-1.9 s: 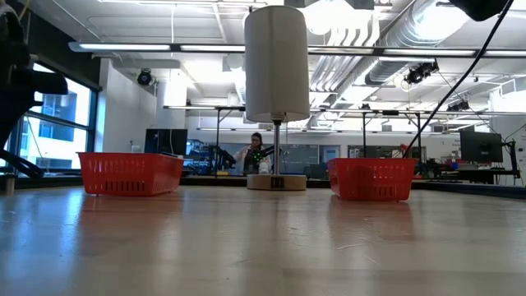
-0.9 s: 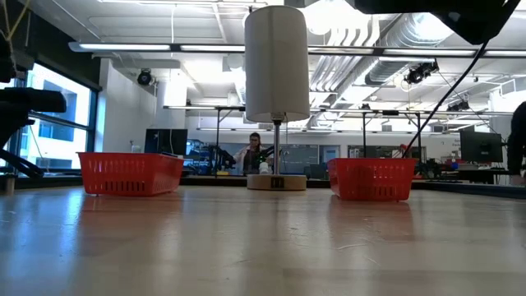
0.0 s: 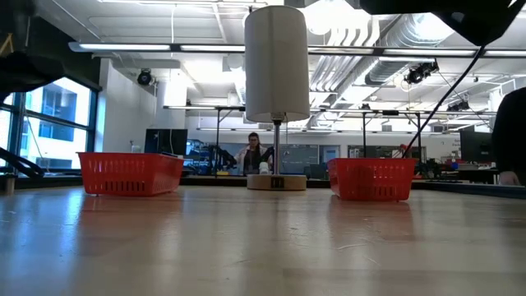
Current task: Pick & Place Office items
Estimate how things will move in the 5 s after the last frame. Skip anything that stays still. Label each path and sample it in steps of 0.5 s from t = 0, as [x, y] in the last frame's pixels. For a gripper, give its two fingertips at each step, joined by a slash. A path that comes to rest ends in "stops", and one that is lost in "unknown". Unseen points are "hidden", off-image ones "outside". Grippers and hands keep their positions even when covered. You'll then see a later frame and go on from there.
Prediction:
white charger plug: hidden hidden hidden hidden hidden hidden hidden [247, 2] [246, 4] [251, 12] [272, 25]
robot's left gripper: outside outside outside outside outside outside [262, 9]/outside [259, 27]/outside [260, 26]/outside [267, 48]/outside [276, 57]/outside
robot's right gripper: outside/[367, 5] outside outside outside outside outside outside outside/[242, 2] outside/[247, 1] outside/[249, 6] [286, 19]/[268, 20]

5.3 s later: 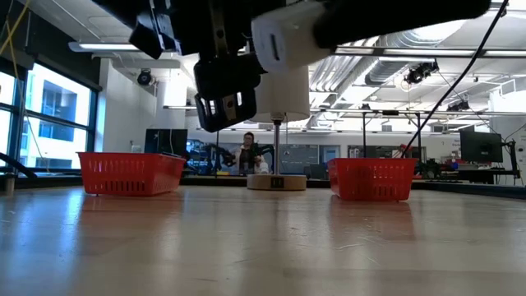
white charger plug: [296, 35] [408, 71] [353, 57] [301, 1] hidden hidden hidden hidden hidden hidden hidden
robot's left gripper: [284, 64]/outside [316, 89]/[316, 61] [265, 47]/[274, 51] outside outside outside outside outside outside outside outside
robot's right gripper: [313, 36]/[293, 36] [418, 65]/[392, 70] [360, 65]/[358, 69] outside outside outside outside outside outside outside outside

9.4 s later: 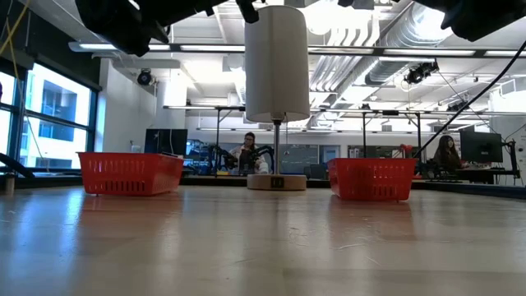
white charger plug: hidden hidden hidden hidden hidden hidden hidden [329, 2] [366, 16] [367, 60] [359, 111]
robot's left gripper: outside outside outside outside outside outside outside outside [311, 22]/outside [294, 83]/[292, 57] [278, 111]/[275, 90]
robot's right gripper: outside outside outside outside outside outside outside outside outside/[353, 11] [360, 58]/[362, 67] [348, 113]/[354, 117]

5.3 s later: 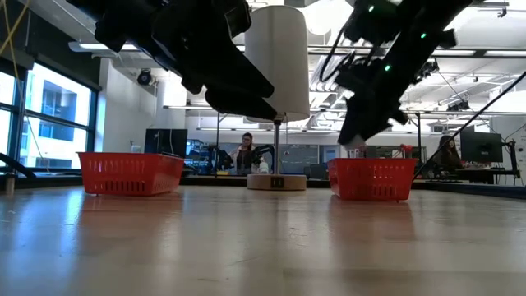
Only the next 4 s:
white charger plug: [354, 142] [353, 159] hidden hidden hidden hidden hidden hidden hidden
robot's left gripper: [276, 115]/[273, 92] [274, 116]/[274, 91] [273, 117]/[275, 87] [244, 90]/[245, 68] [182, 42]/[182, 41] [146, 27]/[146, 27] [117, 54]/[117, 54] [102, 79]/[102, 79] [106, 90]/[106, 90]
robot's right gripper: [342, 143]/[349, 145] [342, 163]/[353, 165] [334, 141]/[346, 146] [356, 103]/[357, 104] [396, 84]/[396, 84] [410, 53]/[410, 53] [408, 59]/[408, 59] [406, 64]/[406, 64] [406, 79]/[406, 79]

